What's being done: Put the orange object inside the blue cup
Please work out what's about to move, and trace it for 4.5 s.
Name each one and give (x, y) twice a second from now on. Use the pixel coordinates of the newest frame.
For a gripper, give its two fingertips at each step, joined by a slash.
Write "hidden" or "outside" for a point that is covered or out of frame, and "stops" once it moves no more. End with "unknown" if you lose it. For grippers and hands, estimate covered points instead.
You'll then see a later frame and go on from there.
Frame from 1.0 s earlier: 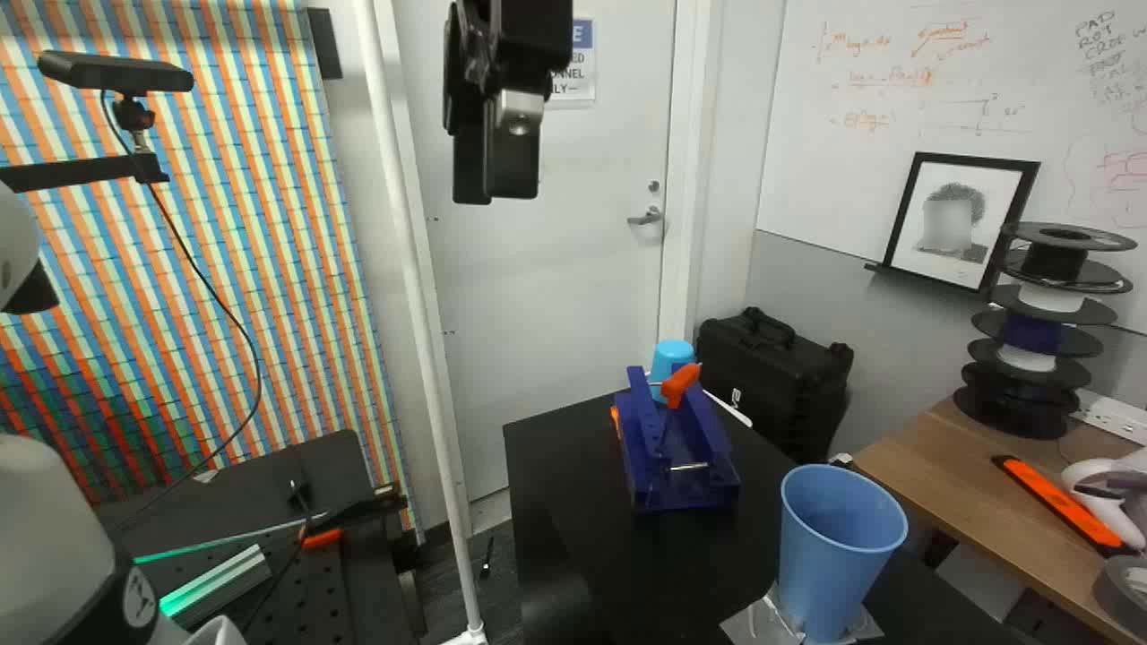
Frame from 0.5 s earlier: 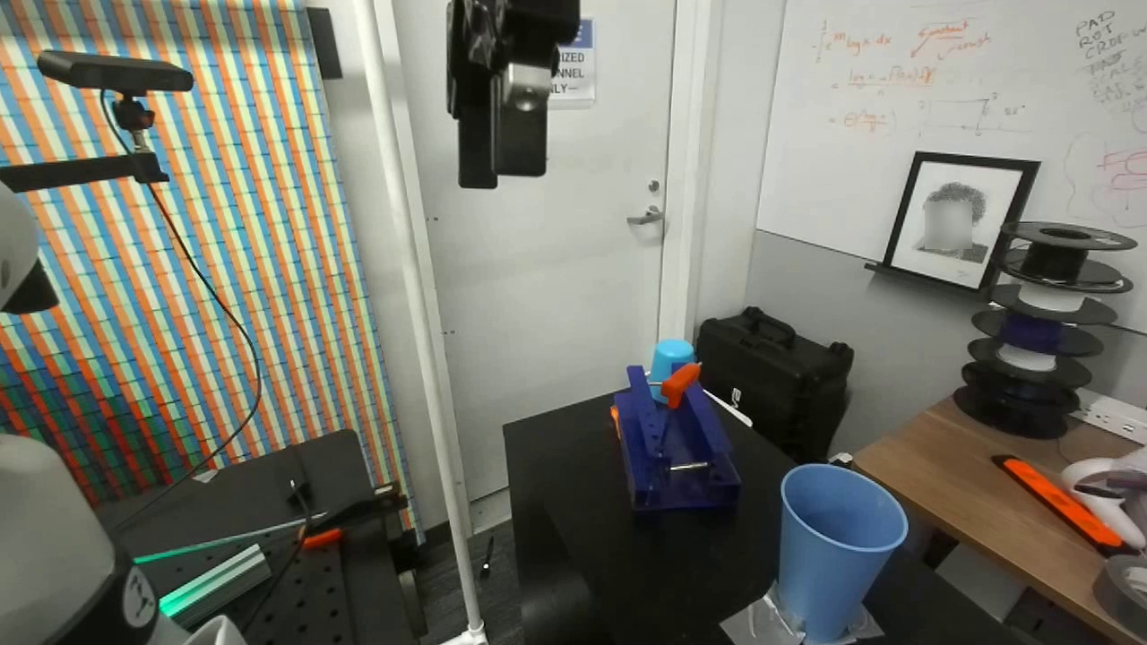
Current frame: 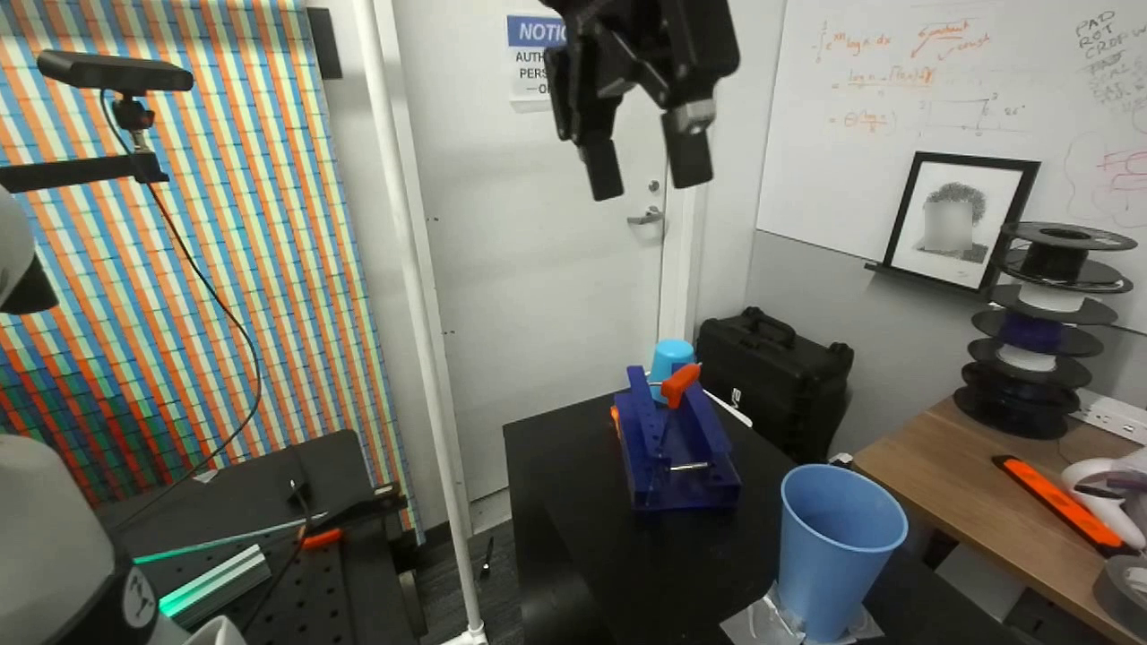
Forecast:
orange T-handle hex key: (676, 394) (676, 394) (676, 394) (674, 397) (668, 394) (670, 358) (734, 291) (819, 290) (812, 363) (806, 437)
gripper: (695, 185)/(613, 200) (726, 279)/(656, 264) (693, 358)/(632, 330) (695, 412)/(641, 380) (680, 407)/(661, 396) (679, 361)/(665, 355) (757, 253)/(737, 252) (862, 274)/(835, 271) (819, 387)/(798, 379) (821, 438)/(772, 413)

